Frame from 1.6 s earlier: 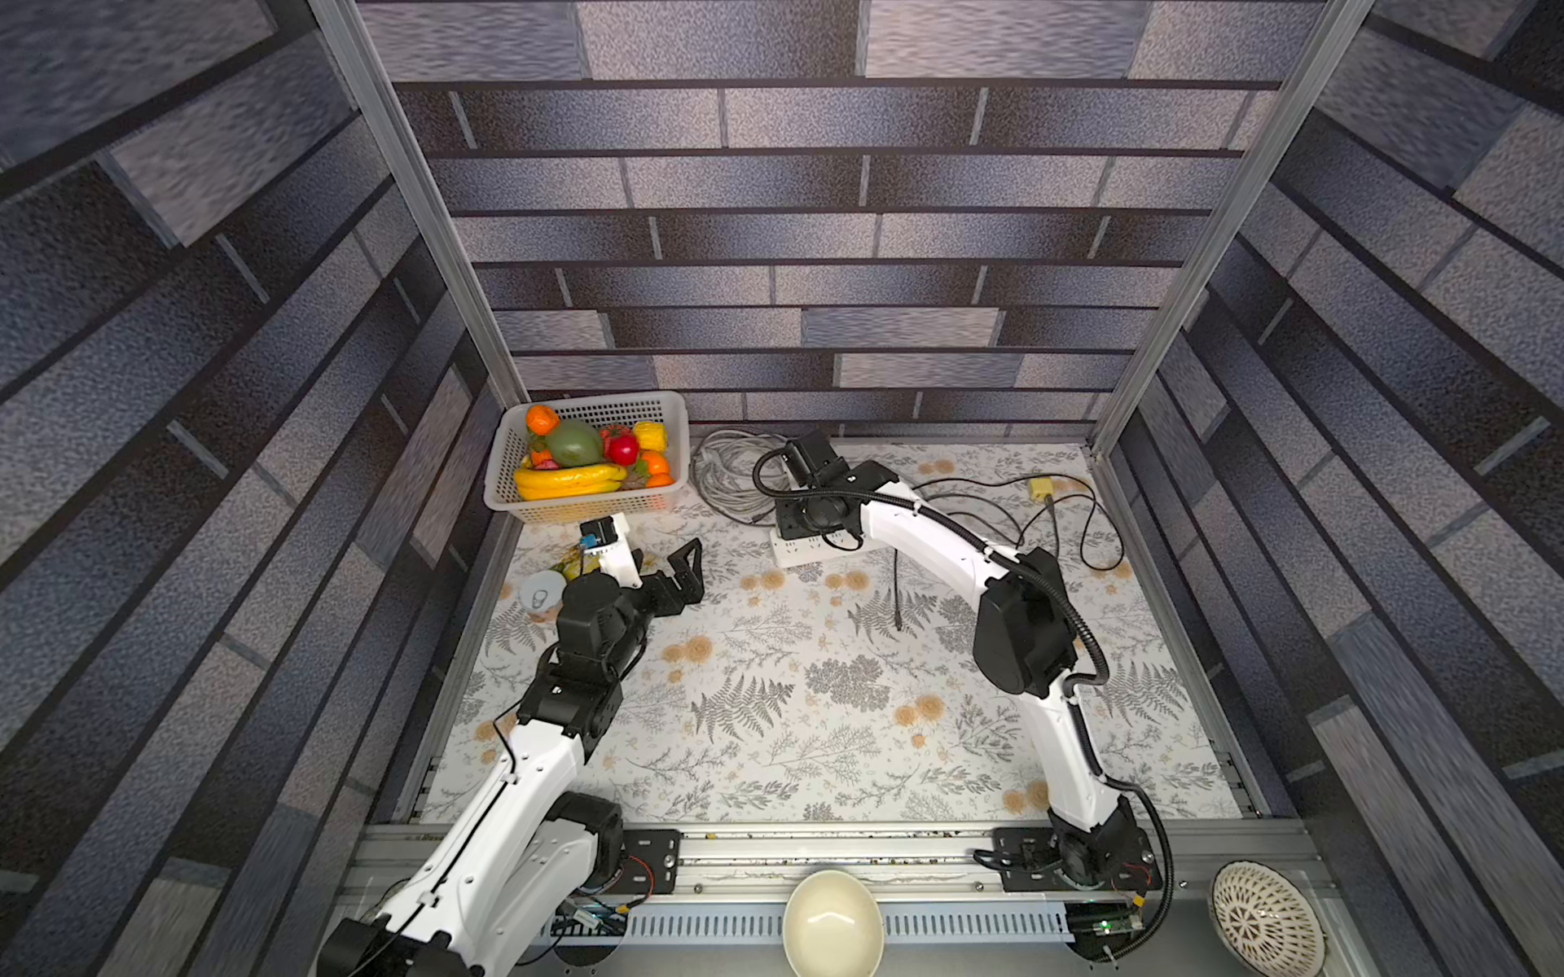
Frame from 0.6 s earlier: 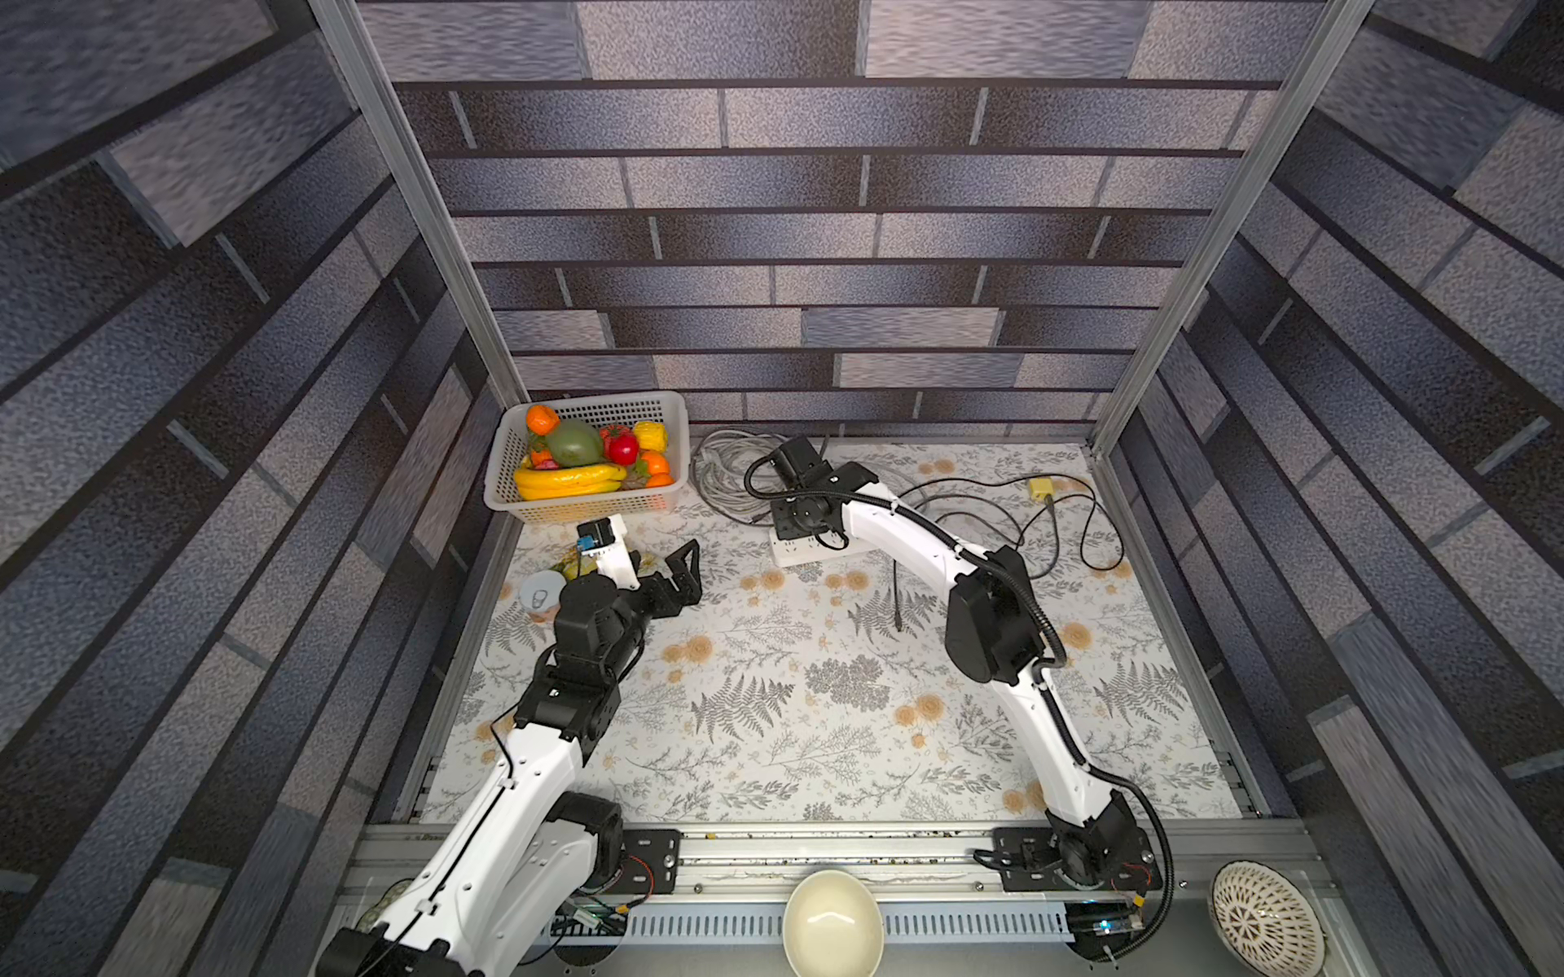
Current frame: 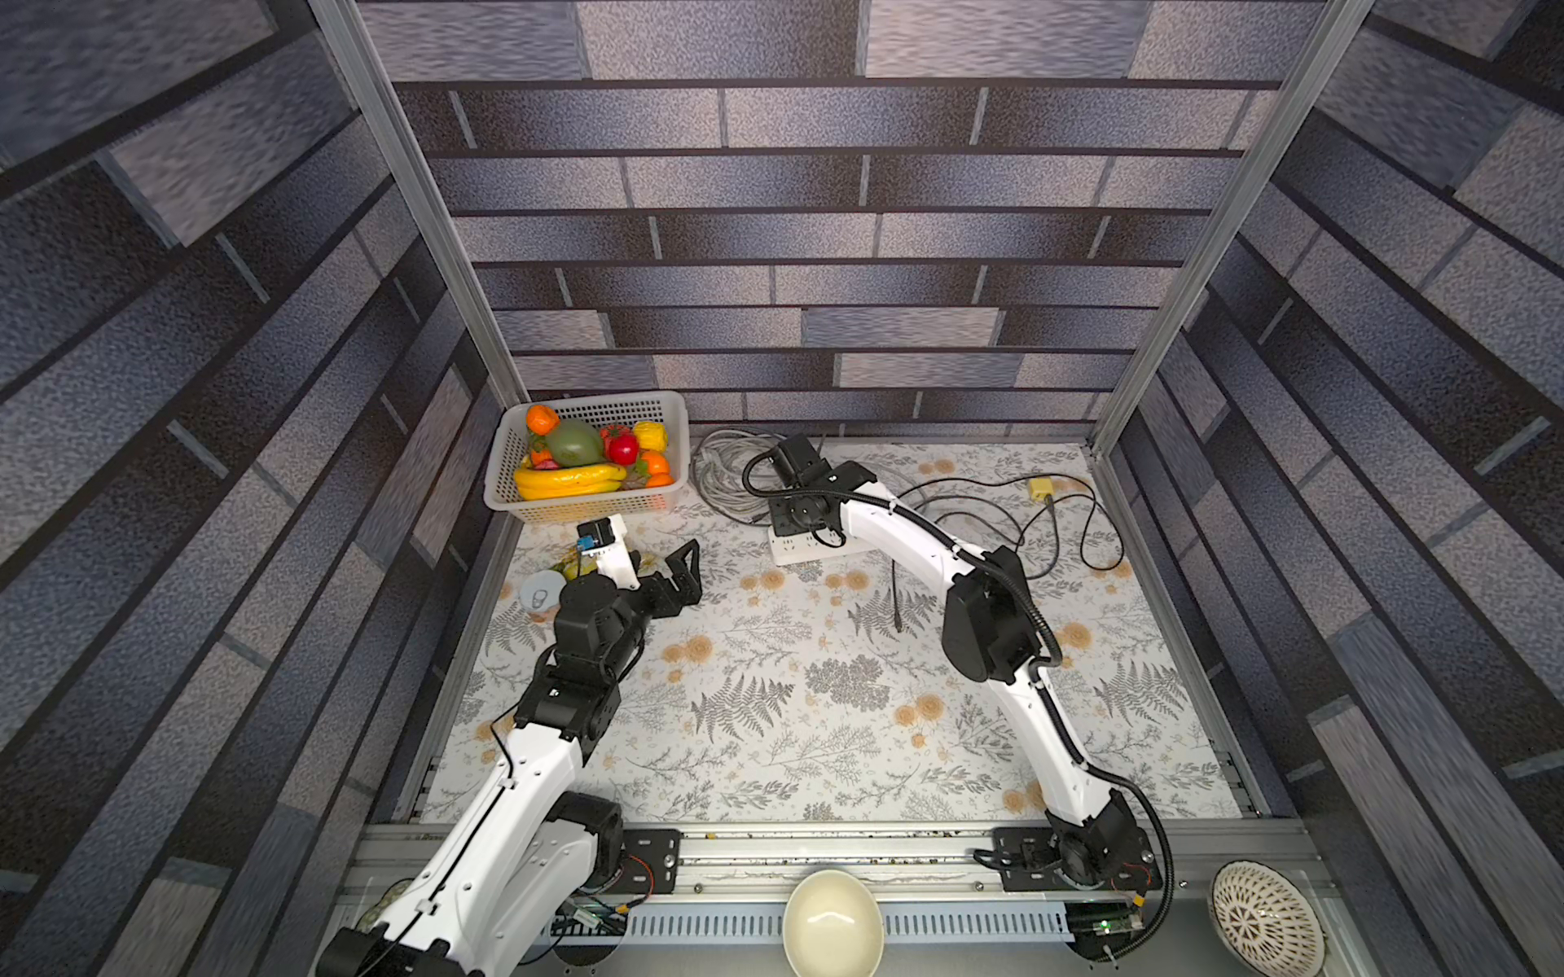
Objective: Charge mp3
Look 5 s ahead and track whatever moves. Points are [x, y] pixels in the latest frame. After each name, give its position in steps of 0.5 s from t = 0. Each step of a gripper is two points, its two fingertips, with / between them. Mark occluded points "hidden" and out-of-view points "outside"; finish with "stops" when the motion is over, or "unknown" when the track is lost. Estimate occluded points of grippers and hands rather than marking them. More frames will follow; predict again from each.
robot's left gripper: [639, 554]/[695, 544] [639, 554]/[695, 544] [638, 556]/[694, 545] [638, 554]/[694, 544] [642, 556]/[696, 546] [640, 556]/[694, 546] [642, 557]/[696, 546] [644, 558]/[696, 543] [693, 478]/[739, 463] [704, 516]/[730, 510] [706, 515]/[726, 509]
robot's right gripper: [784, 515]/[800, 512] [784, 507]/[795, 505] [784, 508]/[791, 507] [783, 512]/[790, 510] [782, 511]/[789, 509] [782, 511]/[790, 509] [772, 517]/[806, 511] [768, 526]/[822, 518] [835, 598]/[888, 590] [843, 593]/[895, 583] [850, 610]/[902, 600]

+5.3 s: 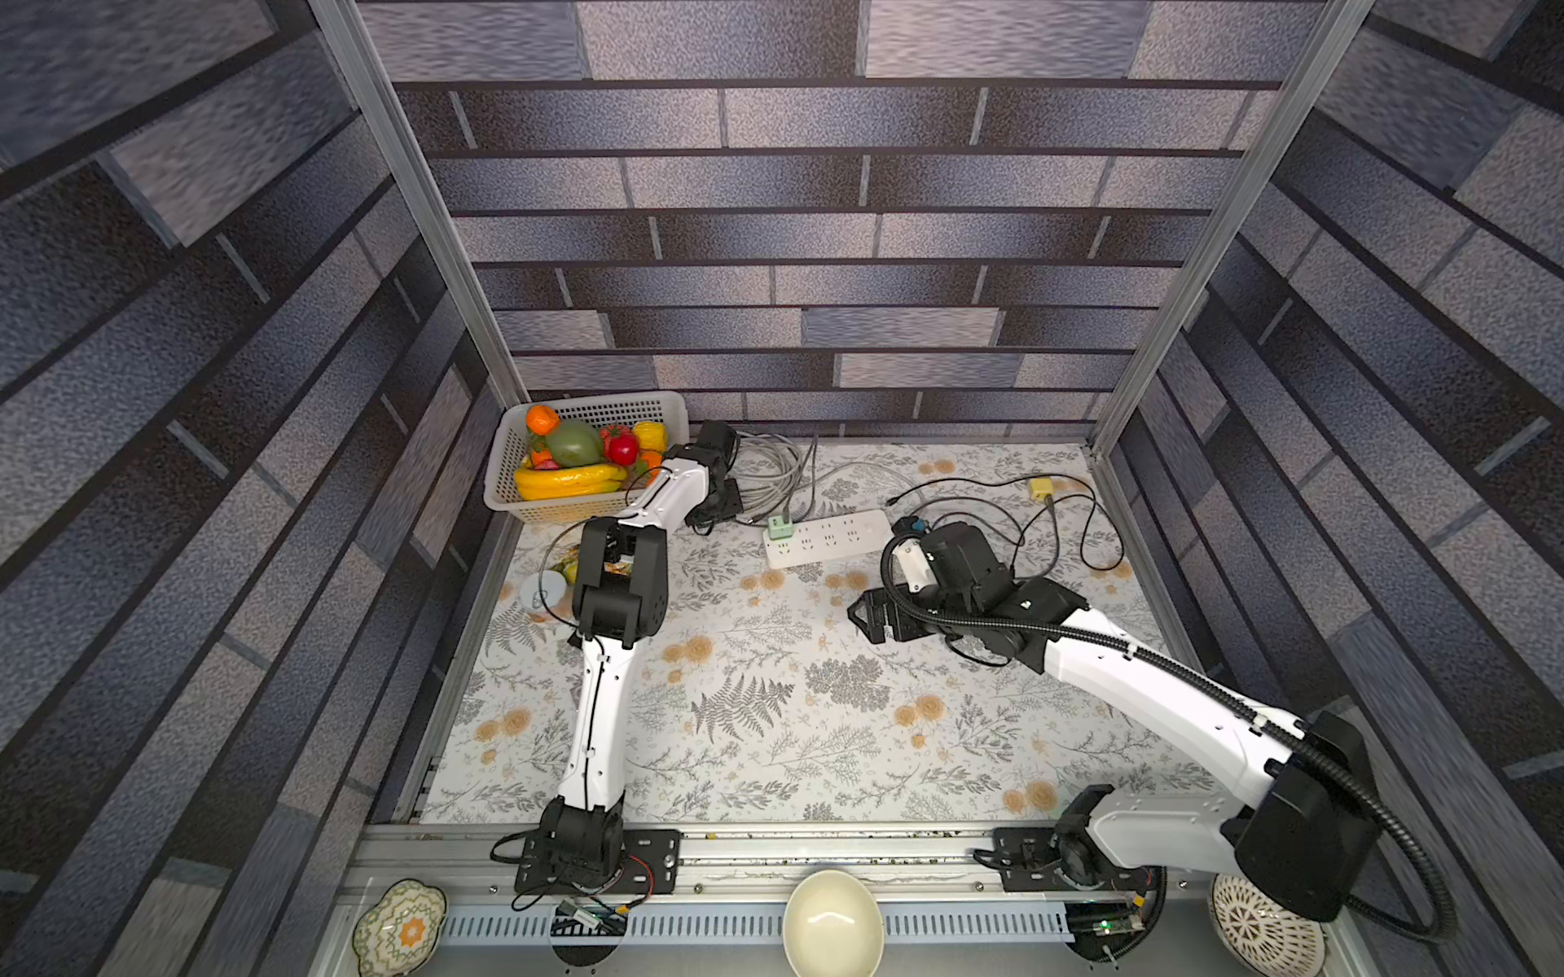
robot's left gripper: [709, 519]/[723, 515] [712, 518]/[724, 515] [709, 514]/[729, 503] [710, 515]/[728, 506] [706, 530]/[728, 519] [711, 521]/[732, 511] [715, 522]/[736, 516] [720, 520]/[735, 518] [719, 547]/[722, 546] [733, 496]/[735, 495] [731, 469]/[733, 468]
robot's right gripper: [851, 610]/[903, 599] [853, 608]/[905, 598] [853, 613]/[905, 602] [854, 614]/[906, 602] [856, 617]/[907, 604] [858, 619]/[910, 606] [864, 615]/[915, 601] [869, 612]/[918, 596] [868, 612]/[915, 596] [824, 576]/[857, 564] [775, 490]/[798, 506]

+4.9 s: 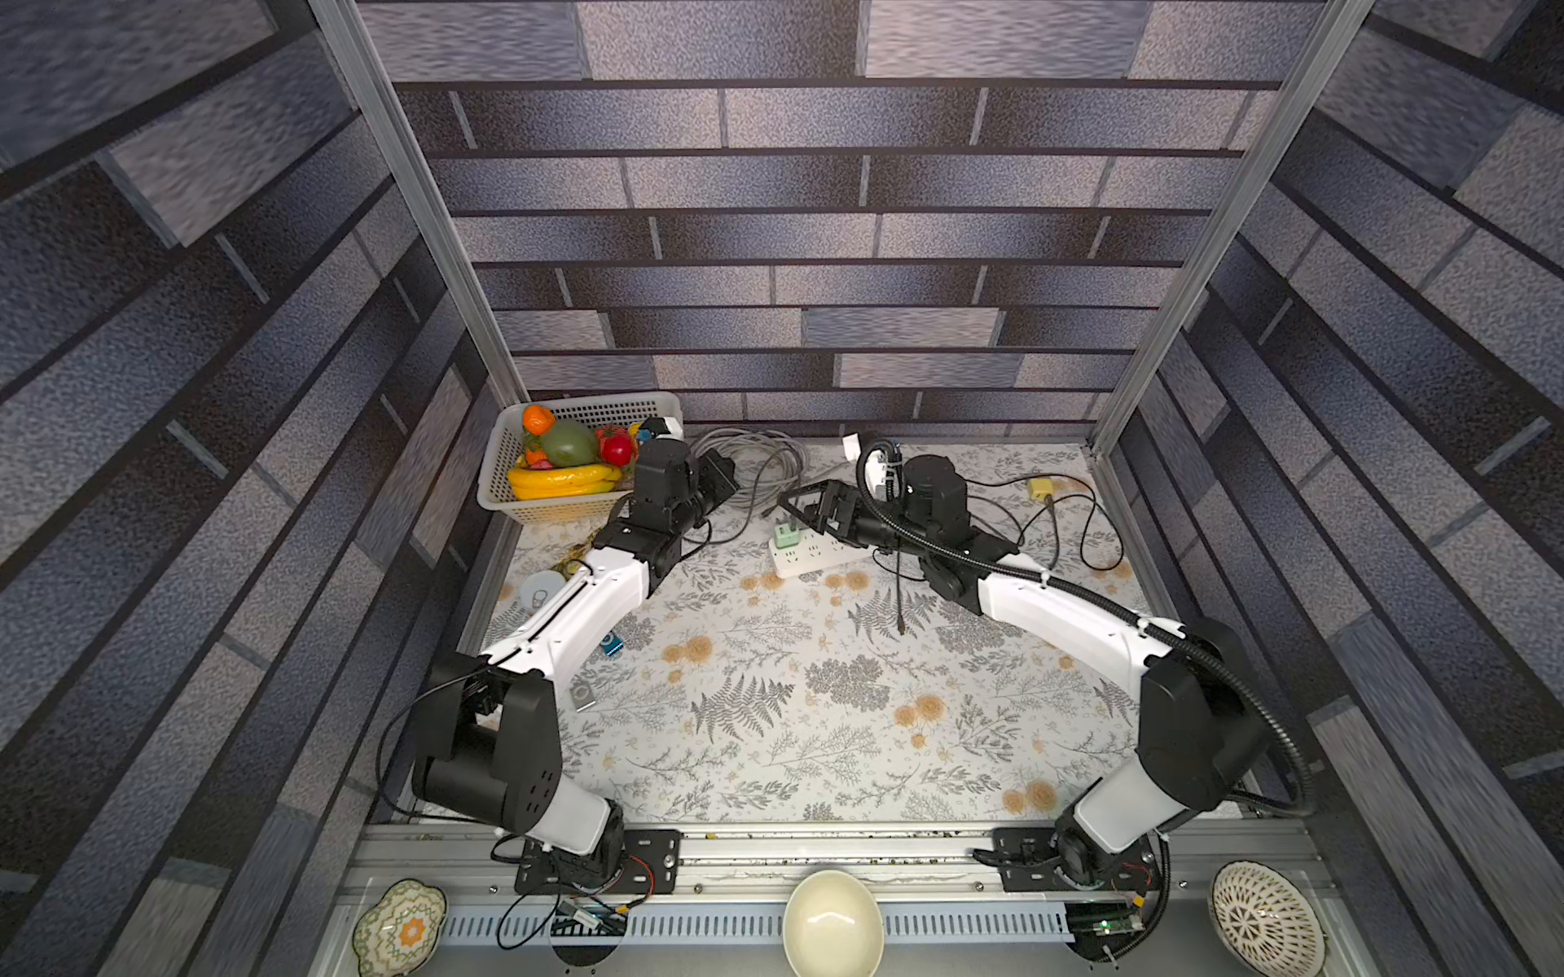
white power strip: [833, 545] [833, 545] [833, 545] [833, 545] [833, 545] [833, 545] [833, 545] [833, 545] [839, 548] [872, 569] [872, 569]
green charger plug: [787, 537] [787, 537] [787, 537] [787, 537] [787, 537] [787, 537] [787, 537] [787, 537] [794, 544] [831, 579] [831, 579]
dark grey charging cable: [750, 476] [750, 476] [750, 476] [750, 476] [755, 476] [773, 470] [777, 474] [789, 470] [835, 458] [857, 481] [855, 490]
robot's left gripper: [731, 463]/[732, 462] [709, 509]/[744, 498] [719, 548]/[753, 558] [724, 521]/[750, 530] [737, 523]/[740, 524] [772, 410]/[776, 411] [794, 432]/[797, 433] [779, 432]/[804, 435] [669, 487]/[706, 450] [781, 461]/[800, 437] [810, 461]/[854, 464]
robot's right gripper: [782, 496]/[806, 508] [794, 520]/[830, 525] [806, 545]/[846, 541] [809, 545]/[849, 539] [815, 549]/[853, 541] [780, 554]/[810, 542] [747, 477]/[778, 466] [757, 459]/[758, 459] [896, 357]/[896, 357] [888, 376]/[889, 376] [884, 384]/[884, 384]

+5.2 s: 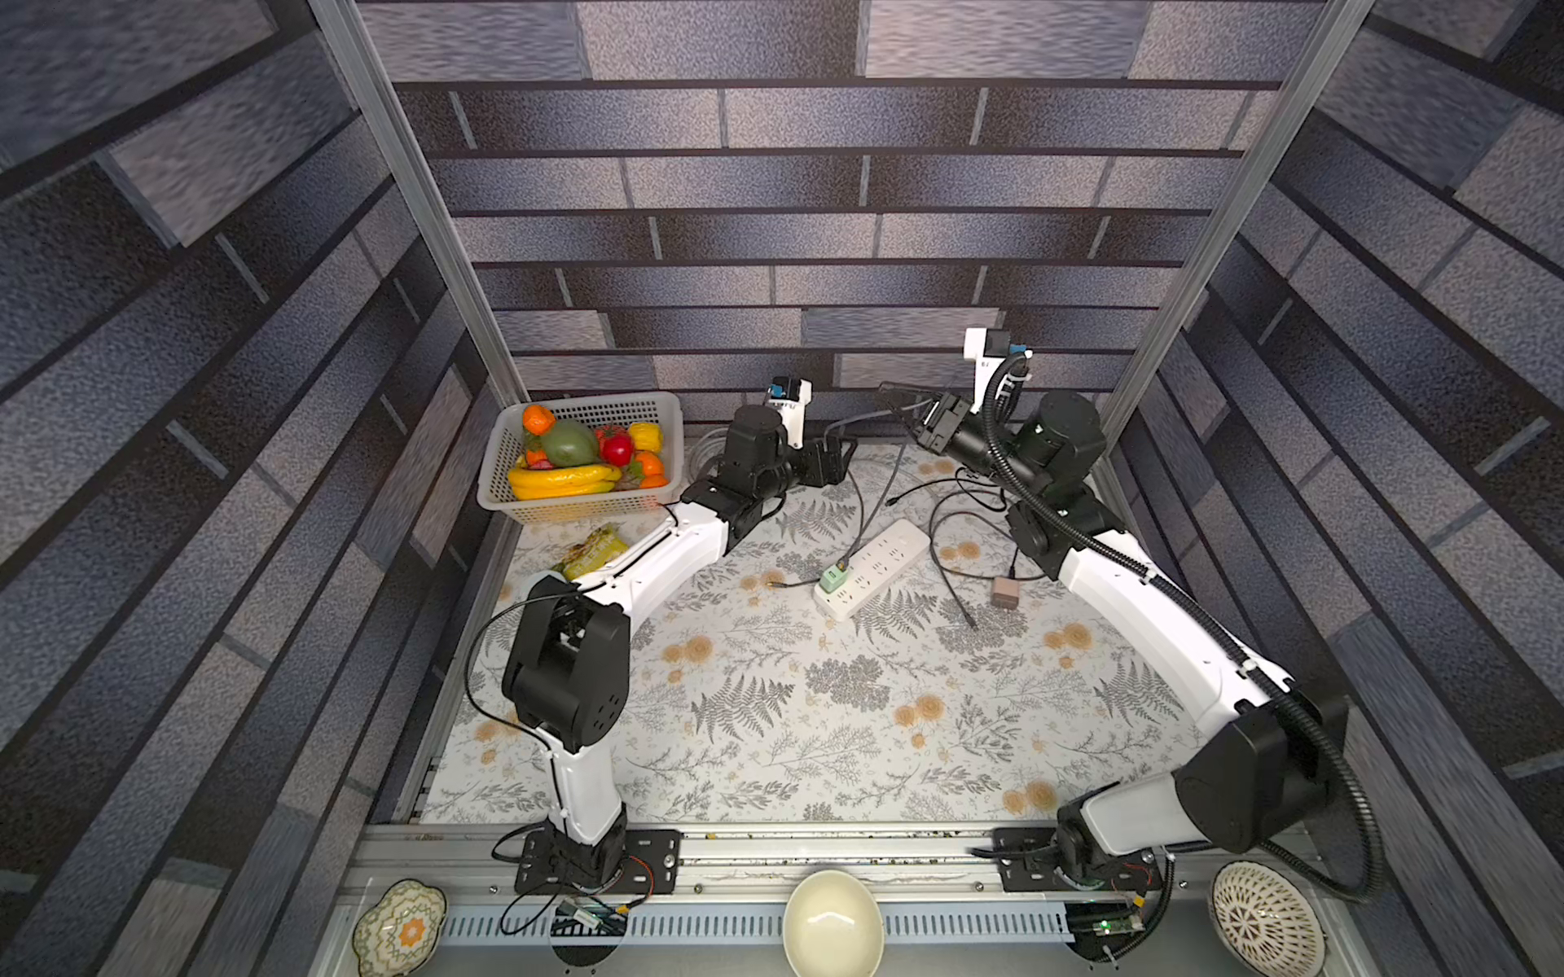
dark grey charging cable: [855, 493] [832, 493] [802, 521] [775, 565] [772, 569] [772, 569] [783, 580] [802, 595] [821, 603] [826, 608] [831, 613]
robot's left gripper: [810, 436]/[852, 440] [772, 384]/[774, 384] [792, 386]/[795, 387] [702, 532]/[749, 521] [667, 579]/[725, 565] [661, 578]/[720, 566] [655, 576]/[714, 564] [729, 578]/[772, 566] [797, 581]/[823, 549] [818, 581]/[833, 541] [818, 562]/[822, 548]
robot's right gripper: [884, 385]/[884, 386] [883, 399]/[885, 400] [853, 439]/[853, 439] [823, 507]/[837, 508] [785, 642]/[807, 636] [779, 619]/[799, 616] [800, 623]/[801, 623] [846, 598]/[847, 598] [874, 593]/[875, 592] [873, 602]/[874, 602] [896, 618]/[897, 617]

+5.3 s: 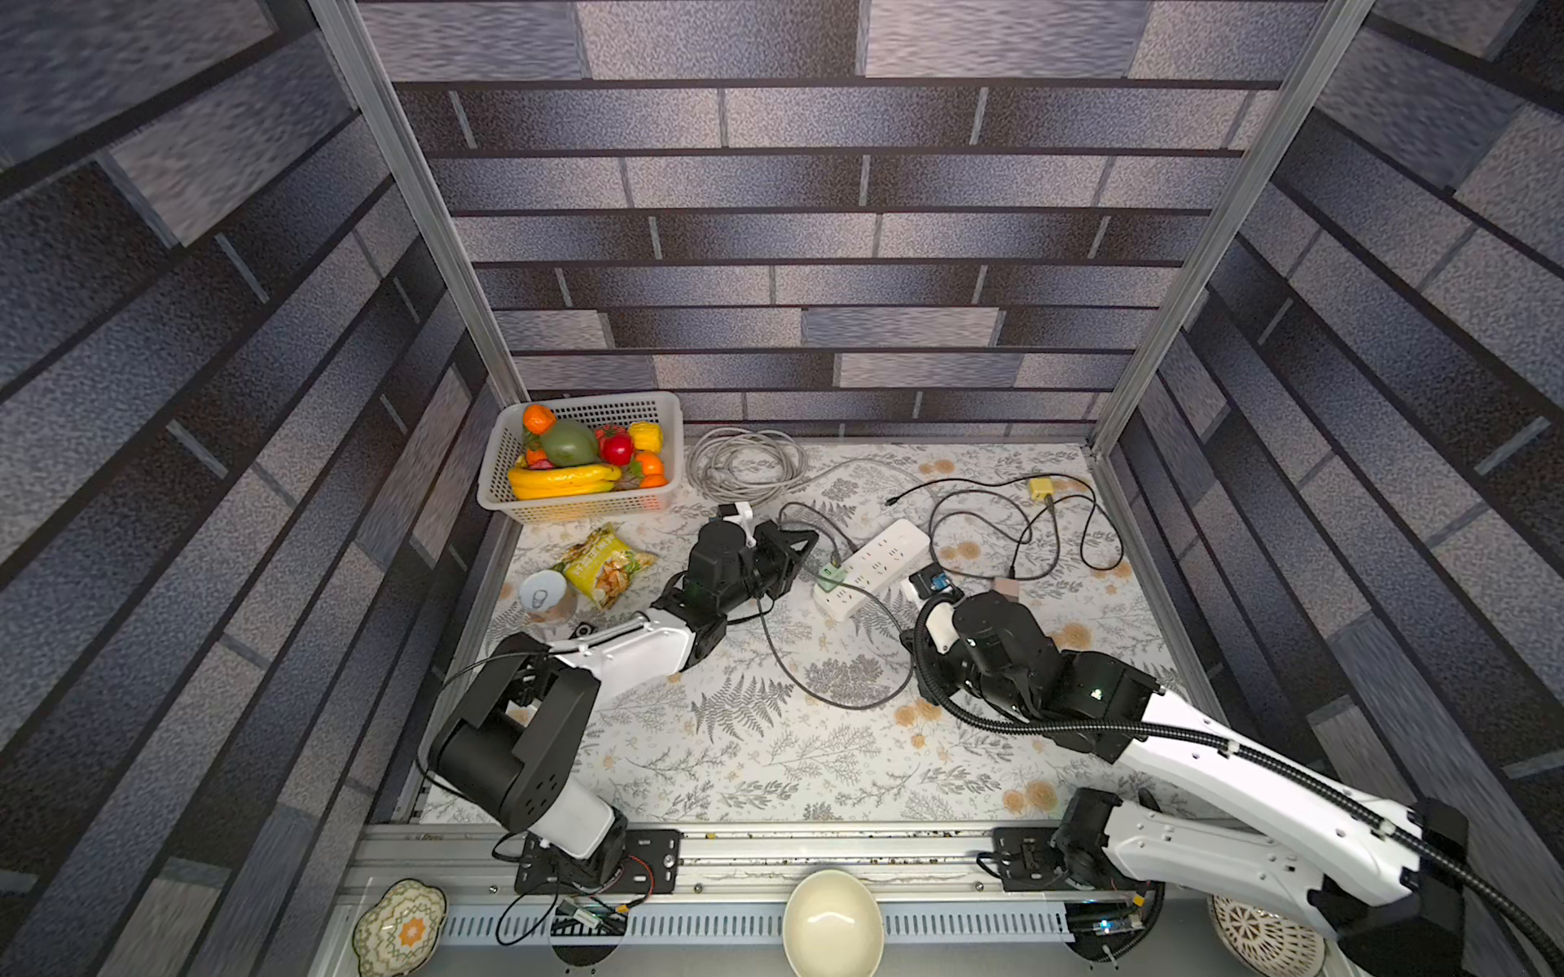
dark grey charging cable: [833, 616] [808, 596] stops
robot's left gripper: [816, 536]/[817, 535] [844, 488]/[845, 487] [842, 494]/[843, 494] [828, 488]/[835, 483] [790, 473]/[804, 457] [750, 521]/[776, 508] [767, 553]/[814, 574] [780, 518]/[823, 533] [799, 502]/[826, 512] [776, 501]/[806, 508] [781, 518]/[811, 533]
robot's right gripper: [903, 635]/[904, 634] [849, 589]/[889, 554] [820, 570]/[843, 550] [837, 558]/[838, 557] [842, 563]/[843, 561] [846, 556]/[847, 554] [832, 529]/[833, 527] stops

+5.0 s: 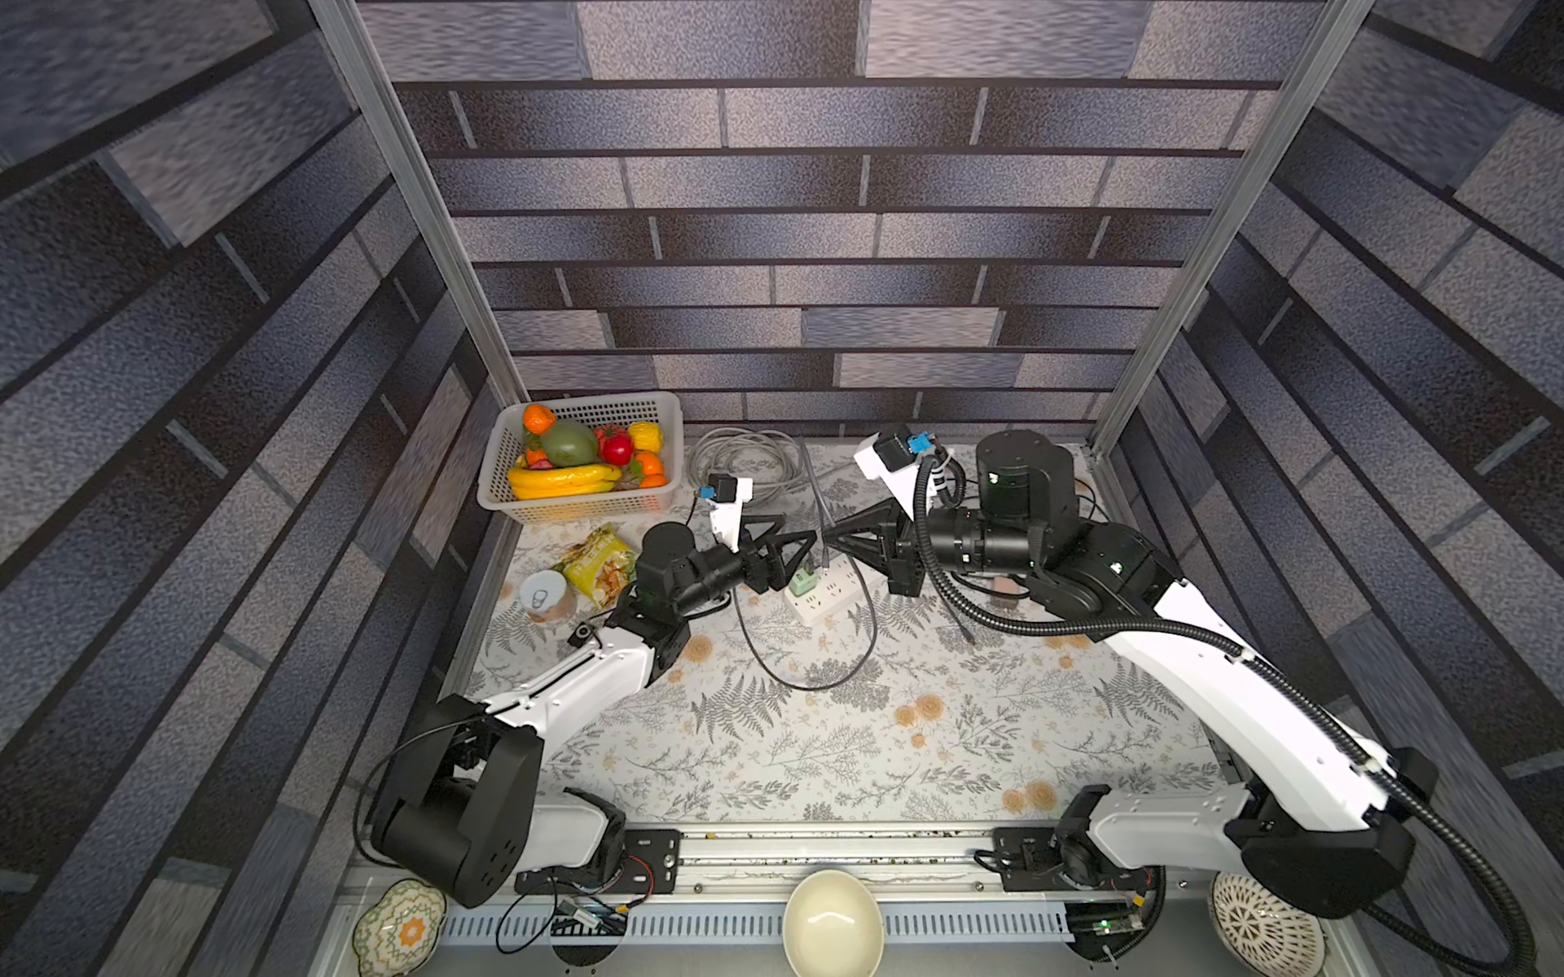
dark grey charging cable: [809, 591] [809, 592] [814, 590] [826, 573] [838, 565] stops
robot's left gripper: [783, 519]/[813, 535] [811, 514]/[838, 527] [790, 495]/[793, 496] [784, 457]/[788, 460] [808, 473]/[811, 476] [818, 476]/[820, 479] [828, 480]/[831, 483] [846, 511]/[861, 526] [711, 529]/[764, 540] [799, 561]/[818, 552] [843, 550]/[844, 534]
robot's right gripper: [827, 533]/[827, 532] [827, 533]/[827, 532] [846, 548]/[848, 546] [884, 469]/[903, 481] [952, 480]/[955, 497] [901, 510]/[896, 532] [883, 492]/[875, 520] [870, 482]/[870, 483] [906, 461]/[905, 462] [915, 449]/[914, 450] [917, 448]/[916, 449]

